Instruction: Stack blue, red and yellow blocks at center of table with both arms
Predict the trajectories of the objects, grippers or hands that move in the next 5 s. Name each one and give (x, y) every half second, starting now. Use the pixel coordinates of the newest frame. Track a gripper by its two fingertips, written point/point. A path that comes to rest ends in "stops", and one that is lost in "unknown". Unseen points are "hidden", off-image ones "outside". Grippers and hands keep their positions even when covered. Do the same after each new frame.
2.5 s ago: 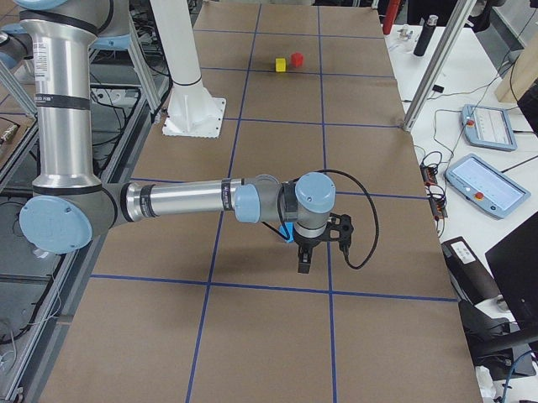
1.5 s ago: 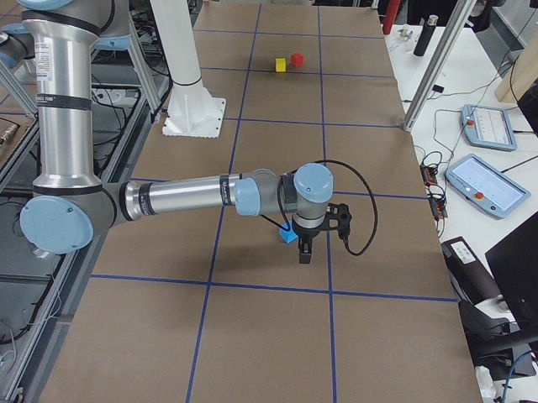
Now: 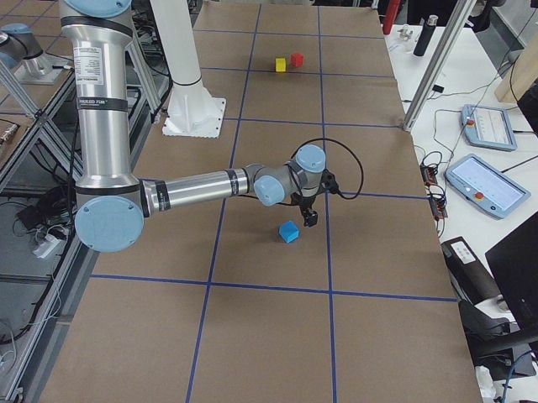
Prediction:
blue block: (288, 232) (288, 232) (288, 232) (288, 232) (295, 220) (307, 199) (319, 177) (320, 144) (312, 122) (305, 114) (301, 118)
robot's right gripper: (294, 204)/(306, 224) (286, 209)/(298, 229) (281, 217)/(293, 236) (280, 220)/(292, 240) (283, 224)/(291, 238) (290, 215)/(297, 226) (312, 177)/(317, 188) (315, 128)/(317, 138) (307, 106)/(306, 114) (300, 109)/(299, 116) (300, 112)/(299, 120)

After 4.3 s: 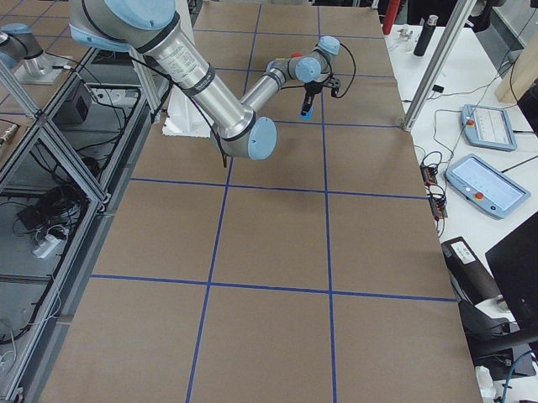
blue block: (307, 112) (303, 117) (300, 119) (298, 119) (295, 119) hidden hidden hidden (295, 119) stops
robot's left gripper: outside outside outside/(311, 0) outside/(311, 0) outside/(311, 0) outside (318, 3)/(316, 10) (308, 19)/(309, 26) (301, 36)/(305, 44) (302, 37)/(307, 46) (301, 41)/(307, 50)
robot's right gripper: (303, 108)/(301, 115) (300, 111)/(299, 119) (299, 112)/(298, 120) (297, 112)/(296, 120) (295, 109)/(294, 120) (304, 96)/(302, 110) (325, 108)/(321, 125) (333, 144)/(333, 162) (332, 171)/(337, 191) (331, 178)/(337, 198) (332, 179)/(337, 199)

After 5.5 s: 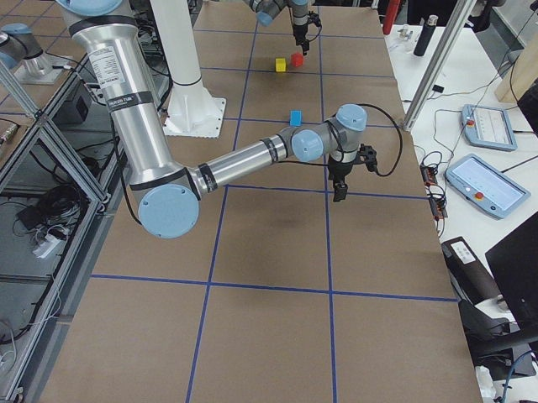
red block: (297, 60) (297, 60) (297, 60) (300, 56) (304, 52) (307, 47) (305, 66) (302, 87) (299, 100) (298, 106) (297, 107)
robot's left gripper: (299, 44)/(305, 54) (298, 47)/(303, 57) (295, 51)/(301, 60) (294, 52)/(299, 62) (296, 54)/(299, 60) (305, 44)/(308, 50) (307, 56)/(309, 62) (301, 81)/(301, 88) (297, 98)/(296, 105) (296, 102)/(296, 109) (296, 103)/(295, 110)

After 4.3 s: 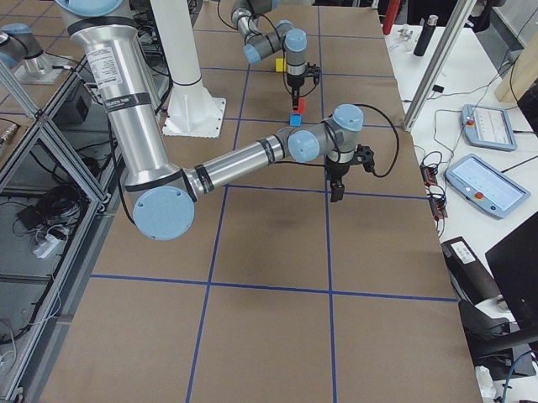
robot's left gripper: (296, 101)/(296, 109) (296, 102)/(296, 110) (295, 103)/(295, 110) (295, 101)/(294, 111) (296, 95)/(296, 108) (298, 66)/(297, 78) (297, 52)/(295, 63) (294, 49)/(291, 59) (293, 50)/(291, 61) stops

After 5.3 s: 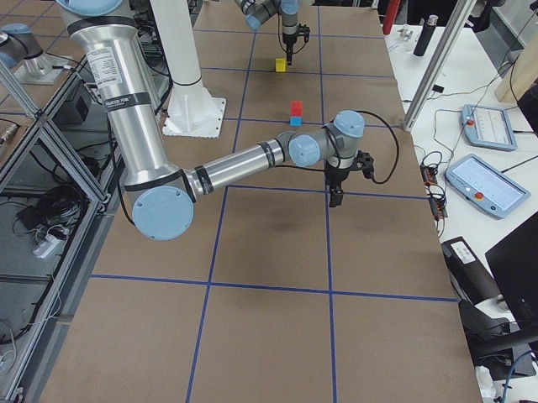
yellow block: (281, 65) (281, 65) (281, 65) (281, 64) (280, 62) (279, 59) (283, 60) (294, 68) (300, 75) (299, 84) (297, 93)
robot's left gripper: (291, 52)/(290, 63) (290, 54)/(289, 64) (287, 55)/(286, 66) (282, 58)/(281, 69) (280, 60)/(280, 69) (279, 60)/(279, 66) (284, 49)/(284, 56) (294, 49)/(294, 56) (300, 76)/(300, 84) (297, 86)/(297, 93) (297, 93)/(297, 100)
robot's right gripper: (328, 185)/(332, 206) (329, 185)/(333, 205) (329, 184)/(333, 204) (329, 182)/(334, 203) (329, 179)/(333, 199) (327, 175)/(331, 196) stops

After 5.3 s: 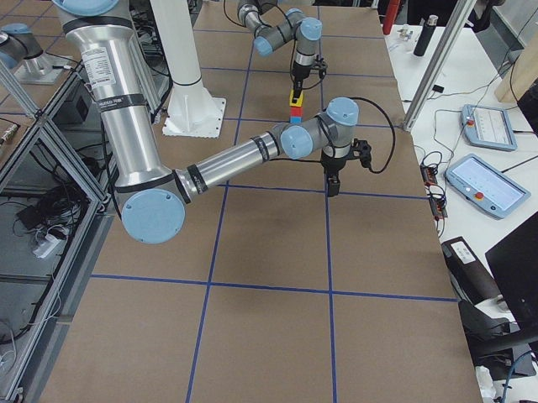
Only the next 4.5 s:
robot's left gripper: (294, 95)/(294, 102) (293, 96)/(293, 103) (296, 90)/(295, 102) (308, 66)/(308, 76) (329, 26)/(326, 35) outside/(335, 0) outside outside stops
robot's right gripper: (327, 174)/(330, 195) (327, 174)/(330, 195) (328, 174)/(331, 195) (327, 173)/(330, 195) (326, 174)/(329, 196) (326, 183)/(327, 205) (323, 200)/(321, 225) (311, 224)/(309, 251) (309, 231)/(307, 260) (310, 232)/(309, 260)

